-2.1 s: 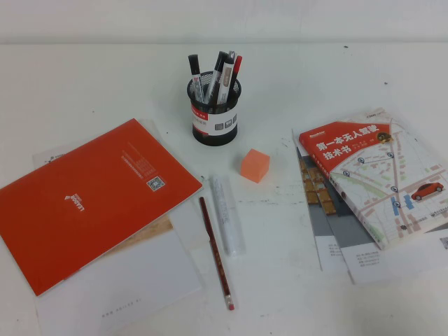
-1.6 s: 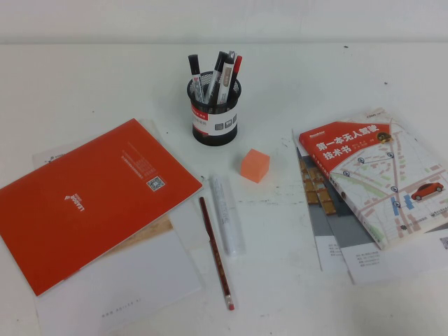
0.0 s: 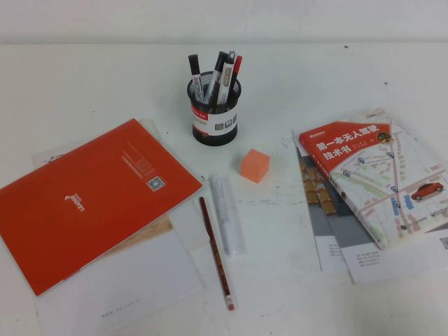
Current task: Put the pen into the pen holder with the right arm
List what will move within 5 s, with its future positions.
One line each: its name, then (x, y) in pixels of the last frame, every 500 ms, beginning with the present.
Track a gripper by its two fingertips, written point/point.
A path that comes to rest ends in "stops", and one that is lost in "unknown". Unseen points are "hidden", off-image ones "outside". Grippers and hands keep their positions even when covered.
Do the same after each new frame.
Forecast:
robot's right gripper: outside outside outside outside outside outside outside (389, 217)/(389, 217) (317, 230)/(317, 230) (268, 247)/(268, 247) (223, 234)/(246, 225)

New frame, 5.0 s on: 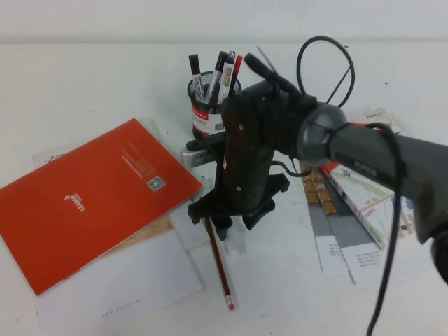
white marker pen: (227, 216) (223, 209) (204, 88) (218, 62) (209, 95) stops
robot's right gripper: (223, 234)/(246, 225) (221, 218)/(229, 215) (188, 61)/(196, 59) (209, 64)/(217, 63) (214, 55)/(217, 55) (295, 43)/(295, 43) outside outside outside outside outside

